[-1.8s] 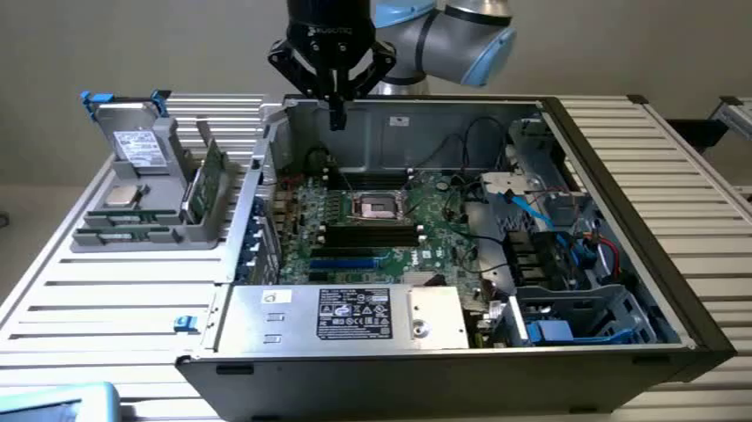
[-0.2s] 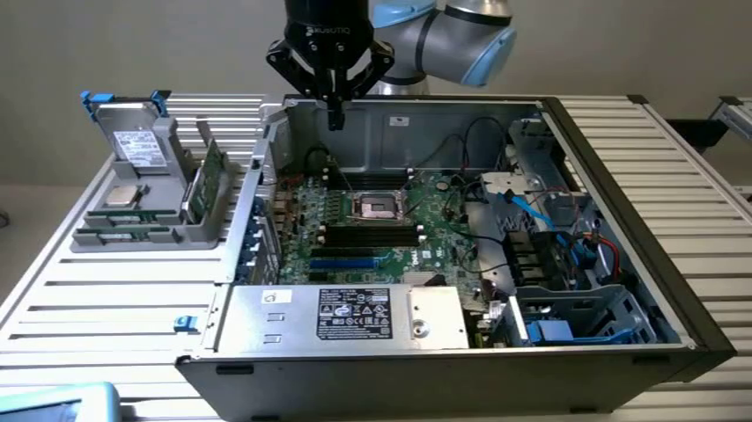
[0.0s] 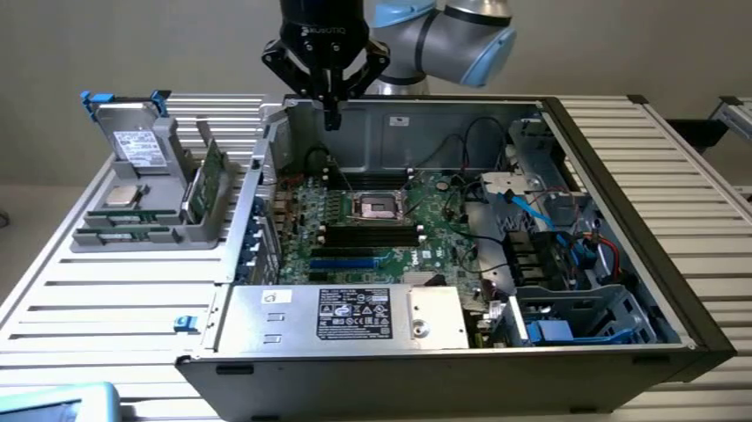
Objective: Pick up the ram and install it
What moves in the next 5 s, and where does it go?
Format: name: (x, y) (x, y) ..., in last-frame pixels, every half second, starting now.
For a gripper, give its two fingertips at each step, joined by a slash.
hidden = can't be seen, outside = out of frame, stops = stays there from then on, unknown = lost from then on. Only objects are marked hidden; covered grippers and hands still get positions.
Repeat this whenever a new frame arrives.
gripper: (334, 122)/(334, 122) (324, 122)/(323, 122) (314, 122)/(313, 122) (298, 122)/(297, 122) (282, 122)/(281, 122) (266, 123)/(265, 123) (247, 123)/(246, 123) (231, 123)/(230, 123) (216, 123)/(215, 123) (198, 124)/(198, 124) (179, 124)/(179, 124)

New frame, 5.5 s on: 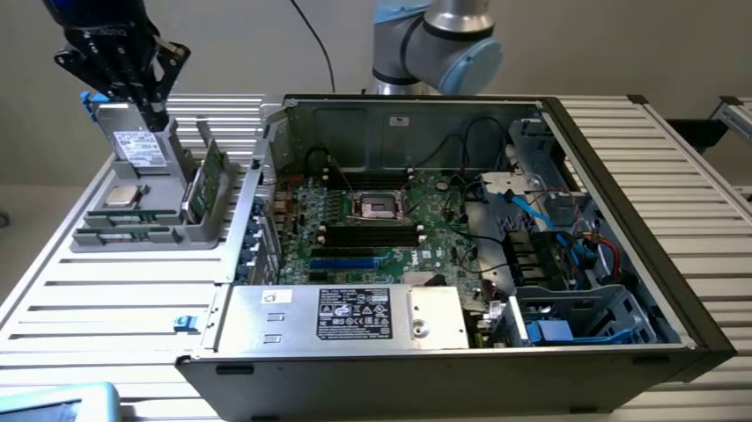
gripper: (162, 125)/(161, 125) (144, 125)/(143, 125) (127, 126)/(127, 126) (111, 126)/(110, 126) (95, 126)/(94, 126) (80, 125)/(79, 125) stops

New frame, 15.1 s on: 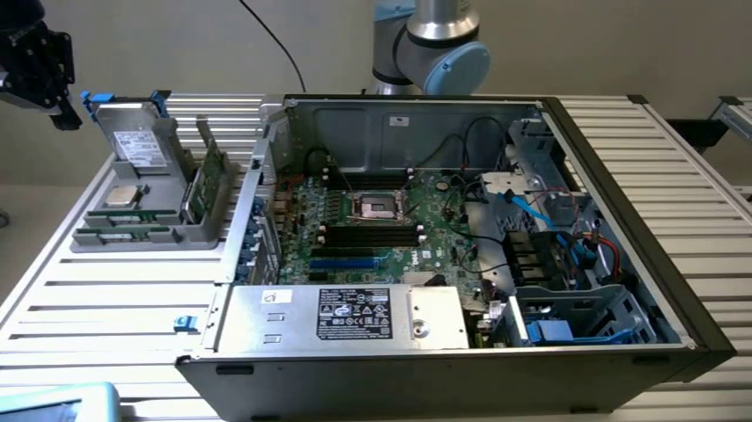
gripper: (70, 126)/(70, 126) (70, 126)/(70, 127) (75, 120)/(64, 133) (81, 123)/(67, 142) (87, 129)/(72, 148) (94, 135)/(80, 154) (98, 141)/(85, 160) (100, 149)/(87, 169) (103, 156)/(91, 176) (108, 163)/(95, 183) (112, 170)/(100, 190)

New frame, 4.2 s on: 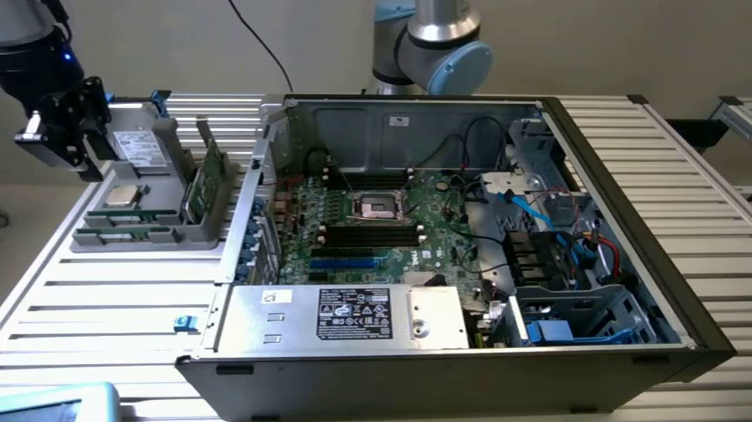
gripper: (105, 159)/(93, 179) (109, 166)/(97, 186) (114, 173)/(102, 193) (116, 179)/(105, 199) (119, 184)/(107, 205) (122, 189)/(111, 209) (125, 194)/(113, 214) (127, 200)/(115, 221) (128, 203)/(117, 223) (129, 204)/(118, 225) (131, 209)/(121, 229)

